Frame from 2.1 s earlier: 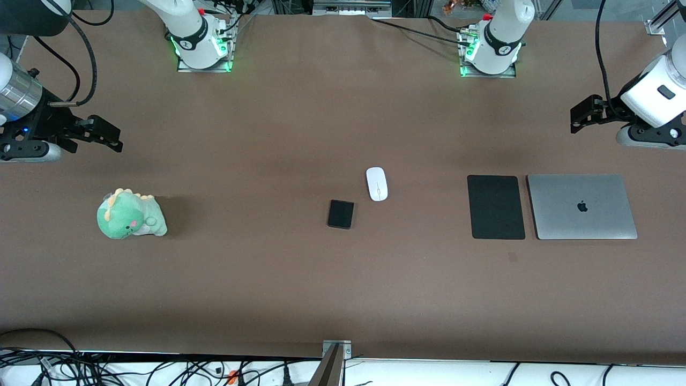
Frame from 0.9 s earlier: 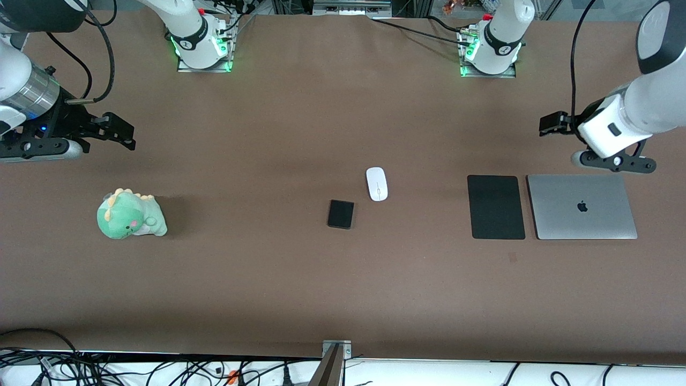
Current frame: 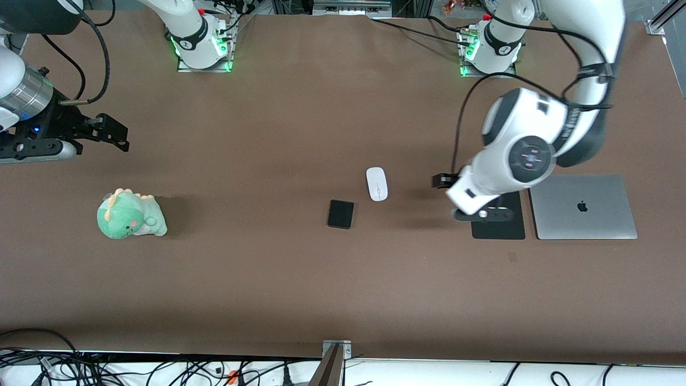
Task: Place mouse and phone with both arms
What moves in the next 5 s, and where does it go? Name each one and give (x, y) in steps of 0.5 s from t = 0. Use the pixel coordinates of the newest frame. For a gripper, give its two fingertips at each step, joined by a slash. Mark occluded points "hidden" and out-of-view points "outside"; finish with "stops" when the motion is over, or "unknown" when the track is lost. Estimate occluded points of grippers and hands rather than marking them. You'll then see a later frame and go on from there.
white computer mouse: (376, 183) (376, 183) hidden hidden hidden (482, 191) (499, 202) (495, 206) stops
robot's left gripper: (440, 184)/(474, 185) (376, 186)/(406, 183) (362, 188)/(389, 186) (364, 186)/(385, 184) (390, 185)/(409, 183) (474, 198)/(495, 199) (492, 208)/(511, 209) (484, 207)/(503, 208) (486, 209)/(515, 210) (509, 200)/(542, 202) (553, 173)/(594, 176)
robot's right gripper: (84, 151)/(126, 148) (83, 151)/(125, 149) (82, 152)/(125, 149) (82, 152)/(124, 150) (90, 158)/(132, 155) (128, 173)/(167, 169) (213, 185)/(248, 184) (294, 195)/(323, 200) (320, 203)/(347, 209) (327, 205)/(354, 211) (329, 205)/(356, 210)

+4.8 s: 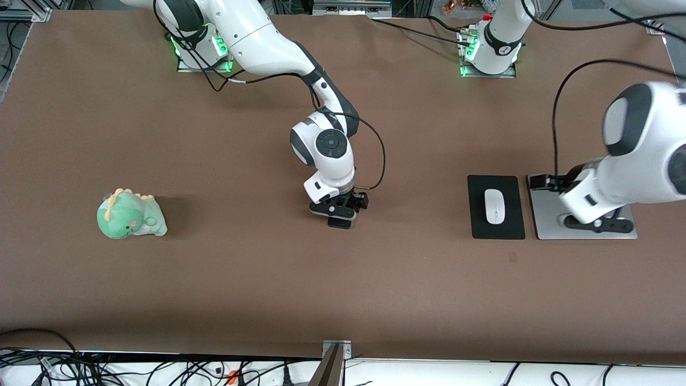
small black phone: (341, 214) (341, 214) (340, 215) (339, 216) (330, 217) (287, 221) (243, 224) (214, 226) (207, 227) stops
robot's left gripper: (536, 184)/(574, 187) (570, 162)/(615, 165) (588, 181)/(635, 182) (593, 158)/(640, 158) (585, 152)/(631, 152) stops
robot's right gripper: (330, 205)/(357, 210) (328, 205)/(355, 210) (326, 207)/(353, 210) (327, 209)/(354, 212) (325, 213)/(348, 216) (286, 227)/(310, 227) (218, 230)/(242, 227) (200, 225)/(224, 223) (190, 224)/(213, 223) (186, 224)/(214, 223) (171, 228)/(202, 226)

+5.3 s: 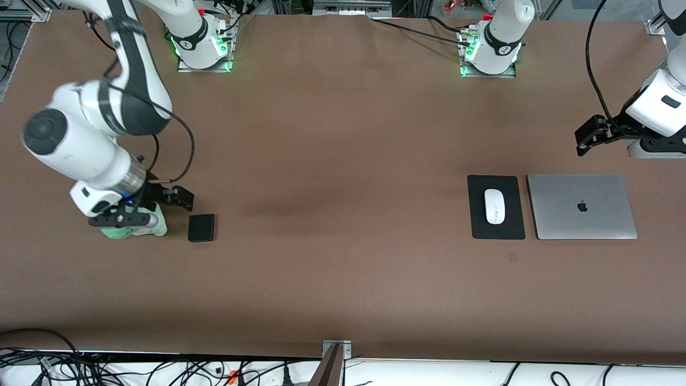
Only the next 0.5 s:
robot's right gripper: (155, 207)/(188, 206) (117, 155)/(154, 153)

